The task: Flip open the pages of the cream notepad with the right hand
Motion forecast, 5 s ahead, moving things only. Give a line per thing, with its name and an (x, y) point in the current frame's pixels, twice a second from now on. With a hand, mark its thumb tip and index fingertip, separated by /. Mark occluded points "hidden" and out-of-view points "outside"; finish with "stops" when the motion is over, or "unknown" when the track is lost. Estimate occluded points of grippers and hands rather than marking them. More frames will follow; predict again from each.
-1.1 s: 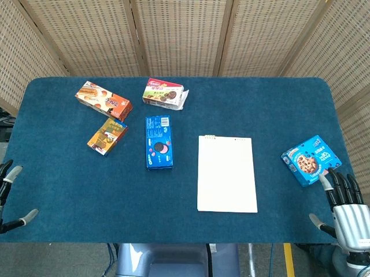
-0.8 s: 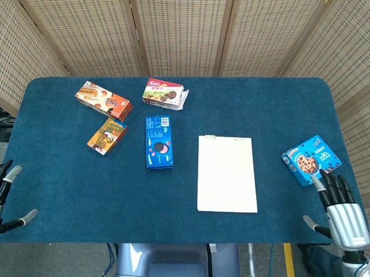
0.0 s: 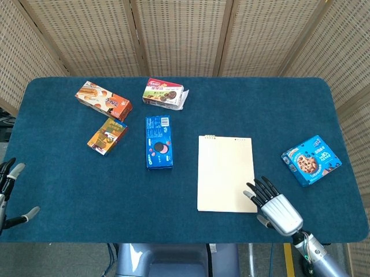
cream notepad: (227, 174) (227, 174) (227, 174) (225, 173) (223, 168) (222, 167) (218, 161) (216, 160) (218, 165) (228, 180) (237, 200)
right robot hand: (258, 216)/(244, 192) (253, 215)/(239, 192) (249, 214)/(236, 192) (249, 212)/(236, 191) (245, 204)/(236, 191) (244, 203)/(235, 190) (238, 194)/(228, 182) (232, 188)/(224, 177) (234, 187)/(228, 179) (247, 201)/(240, 193) (258, 220)/(251, 214)

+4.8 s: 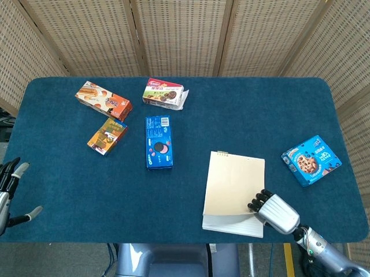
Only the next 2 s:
cream notepad: (235, 194) (240, 209) (238, 205) (240, 188) (243, 174)
right robot hand: (255, 214)/(248, 207) (262, 230)/(255, 224) (260, 204)/(254, 194) (271, 163)/(268, 142) (277, 137)/(278, 119)

